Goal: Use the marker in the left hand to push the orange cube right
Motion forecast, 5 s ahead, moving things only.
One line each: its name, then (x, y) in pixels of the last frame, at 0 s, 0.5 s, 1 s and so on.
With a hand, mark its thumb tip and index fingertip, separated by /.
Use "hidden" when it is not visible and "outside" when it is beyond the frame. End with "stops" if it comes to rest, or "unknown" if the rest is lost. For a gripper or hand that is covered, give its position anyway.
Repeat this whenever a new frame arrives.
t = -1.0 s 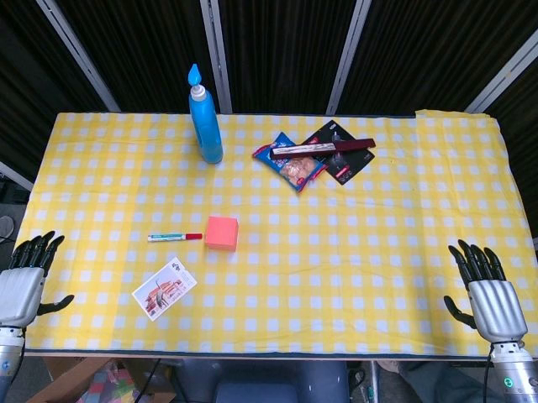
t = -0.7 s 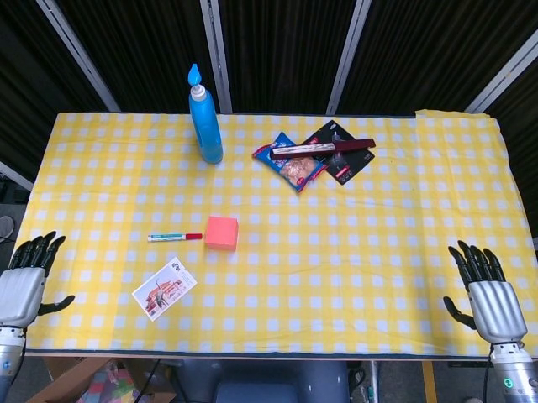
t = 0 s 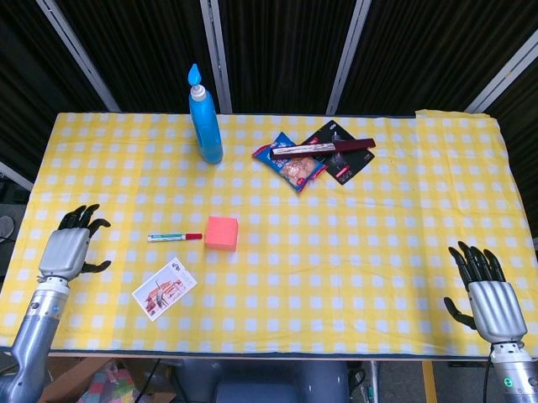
marker with red cap: (175, 238) (175, 238) (175, 238) (174, 236) (170, 232) (188, 235) (211, 237) (217, 235) (233, 237) (257, 240) (250, 239)
orange cube: (221, 233) (221, 233) (221, 233) (221, 233) (222, 233) (229, 234) (252, 235) (259, 236) (273, 238) (297, 245) (298, 245)
left robot hand: (109, 263)/(109, 225) (140, 247)/(140, 228) (159, 242)/(160, 228) (160, 241)/(161, 230) (158, 238)/(159, 229) (177, 240)/(178, 231) (199, 241)/(200, 232) (205, 240)/(206, 230) (219, 241)/(221, 232) (243, 243)/(245, 234) (237, 242)/(239, 233)

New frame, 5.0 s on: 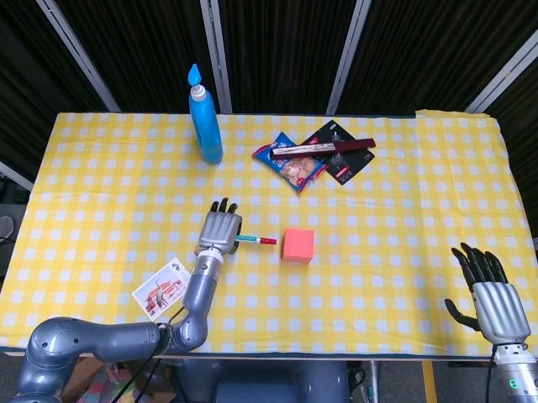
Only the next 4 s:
marker with red cap: (250, 239) (265, 244) (284, 248) (283, 248) (241, 232) (188, 229) (163, 233) stops
orange cube: (298, 245) (306, 246) (325, 250) (337, 254) stops
left robot hand: (237, 242)/(239, 233) (252, 245)/(254, 237) (270, 250)/(273, 241) (268, 250)/(270, 241) (226, 236)/(227, 227) (173, 234)/(173, 225) (147, 239)/(147, 225) (136, 247)/(135, 209) (110, 259)/(102, 201)

